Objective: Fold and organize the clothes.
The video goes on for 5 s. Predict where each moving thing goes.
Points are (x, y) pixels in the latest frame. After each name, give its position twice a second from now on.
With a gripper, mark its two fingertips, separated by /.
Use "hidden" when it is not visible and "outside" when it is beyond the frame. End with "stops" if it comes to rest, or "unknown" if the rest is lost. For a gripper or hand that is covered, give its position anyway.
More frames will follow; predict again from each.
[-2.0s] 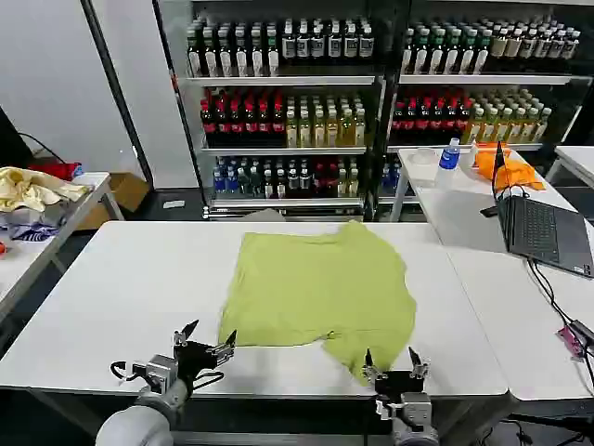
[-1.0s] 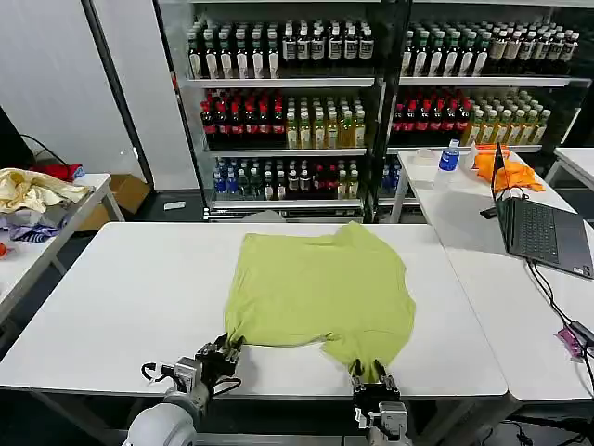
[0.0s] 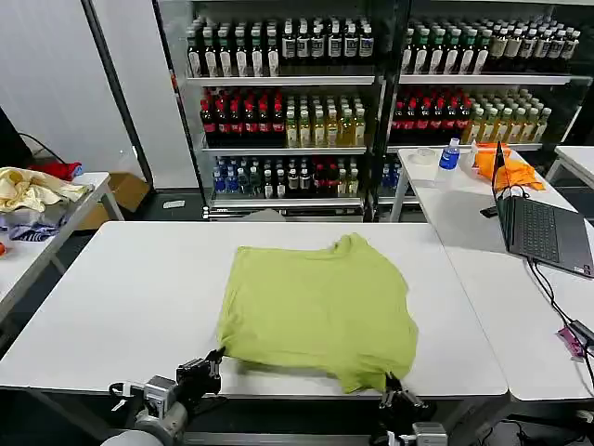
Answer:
lime green T-shirt: (320, 311) (319, 302) (317, 293) (317, 288) (317, 287) (318, 287) (318, 288) (318, 289) (319, 289) (316, 288) (317, 295)
robot's left gripper: (224, 347)/(225, 348) (222, 337)/(223, 337) (228, 325)/(229, 325) (236, 315)/(237, 315) (239, 311)/(242, 312) (228, 300)/(256, 311) (222, 300)/(251, 310) (227, 307)/(255, 316) (241, 313)/(244, 314) (241, 317)/(243, 317) (239, 321)/(241, 321)
robot's right gripper: (394, 364)/(394, 364) (400, 326)/(400, 326) (396, 298)/(396, 298) (395, 290)/(395, 290) (390, 281)/(390, 281) (376, 288)/(405, 277) (385, 299)/(417, 290) (400, 315)/(432, 309) (396, 326)/(411, 325) (394, 334)/(394, 334) (398, 342)/(398, 342)

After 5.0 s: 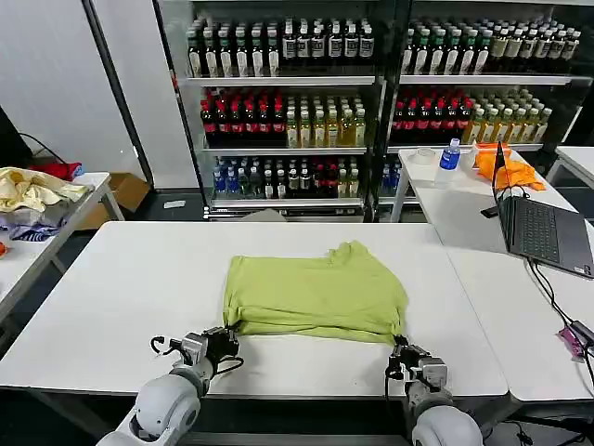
lime green T-shirt: (317, 295) (320, 313) (322, 322) (321, 323) (320, 323) (320, 323) (319, 323) (317, 323) (314, 322) (315, 321) (319, 319)
robot's left gripper: (239, 321)/(241, 321) (233, 332)/(235, 333) (220, 346)/(251, 357) (212, 330)/(243, 341) (215, 300)/(245, 308) (224, 275)/(252, 280) (227, 276)/(253, 280) (240, 282)/(241, 282) (239, 285)/(239, 285) (241, 280)/(241, 280) (239, 275)/(240, 275)
robot's right gripper: (398, 342)/(398, 342) (406, 358)/(406, 358) (397, 354)/(432, 348) (401, 327)/(437, 321) (387, 286)/(419, 283) (373, 268)/(400, 267) (358, 260)/(384, 259) (363, 264)/(363, 264) (362, 264)/(362, 264) (364, 250)/(364, 250) (379, 243)/(379, 243)

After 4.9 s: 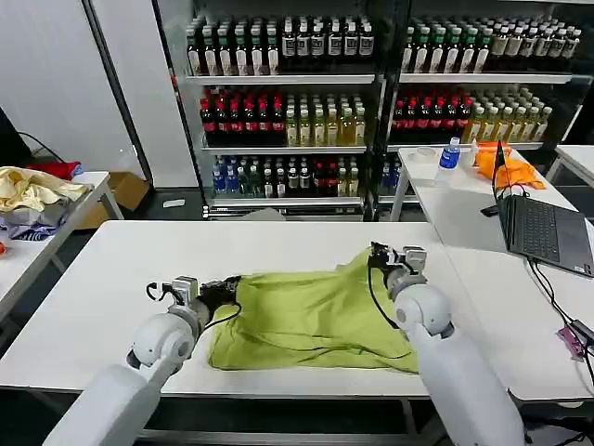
lime green T-shirt: (318, 318) (321, 324) (319, 336) (317, 337) (317, 336) (318, 336) (319, 337) (320, 337) (295, 336) (254, 327) (260, 326)
robot's left gripper: (240, 276)/(241, 276) (238, 290)/(238, 290) (239, 319)/(240, 319) (235, 322)/(244, 324) (224, 313)/(253, 320) (221, 321)/(250, 324) (237, 328)/(238, 328) (240, 335)/(240, 335) (218, 324)/(219, 324) (165, 291)/(166, 291) (201, 284)/(201, 284)
robot's right gripper: (375, 243)/(375, 243) (385, 256)/(385, 256) (390, 290)/(390, 290) (387, 305)/(392, 305) (381, 308)/(412, 307) (389, 309)/(423, 308) (390, 313)/(424, 313) (393, 314)/(427, 314) (398, 313)/(433, 314) (402, 312)/(437, 313) (399, 317)/(434, 317)

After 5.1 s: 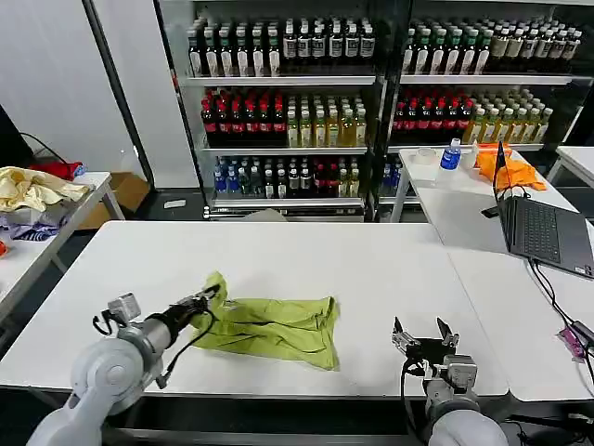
lime green T-shirt: (264, 327) (282, 327) (290, 329) (290, 330) (290, 330) (290, 330) (291, 330) (294, 330) (289, 329) (209, 298) (157, 284)
robot's left gripper: (212, 285)/(212, 285) (266, 285)/(267, 284) (290, 293)/(313, 285) (287, 290)/(311, 284) (239, 304)/(263, 298) (236, 316)/(260, 310) (252, 315)/(265, 310) (260, 314)/(261, 314) (260, 313)/(261, 312) (197, 274)/(197, 274) (140, 244)/(140, 244)
robot's right gripper: (398, 317)/(433, 317) (394, 315)/(429, 315) (393, 306)/(426, 306) (394, 303)/(428, 303) (395, 303)/(429, 303) (399, 303)/(434, 304) stops

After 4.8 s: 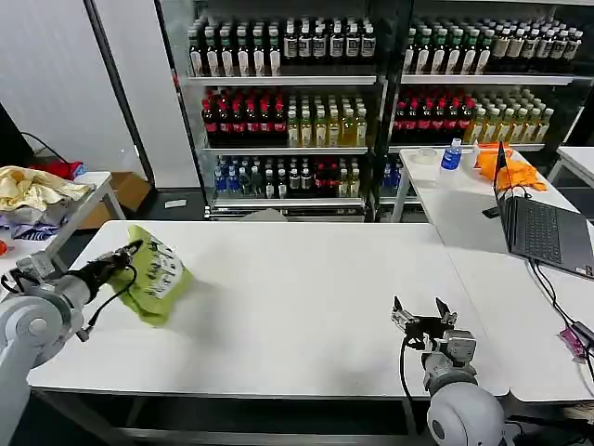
lime green T-shirt: (149, 275) (168, 296) (223, 303) (253, 301) (282, 299) (294, 298) stops
robot's left gripper: (141, 244)/(142, 243) (175, 271)/(176, 271) (255, 290)/(255, 290) (305, 283)/(310, 284) (328, 269)/(357, 272) (257, 265)/(286, 265) (201, 267)/(232, 266) (188, 268)/(219, 267) (187, 269)/(219, 268) (190, 272)/(221, 270) (195, 275)/(226, 274)
robot's right gripper: (398, 297)/(433, 297) (398, 306)/(432, 307) (402, 311)/(437, 311) (405, 309)/(439, 310) (402, 307)/(437, 307) (399, 298)/(434, 297) (383, 294)/(417, 293) (345, 285)/(374, 288) (333, 288)/(333, 288) (330, 282)/(332, 283) (332, 281)/(359, 282)

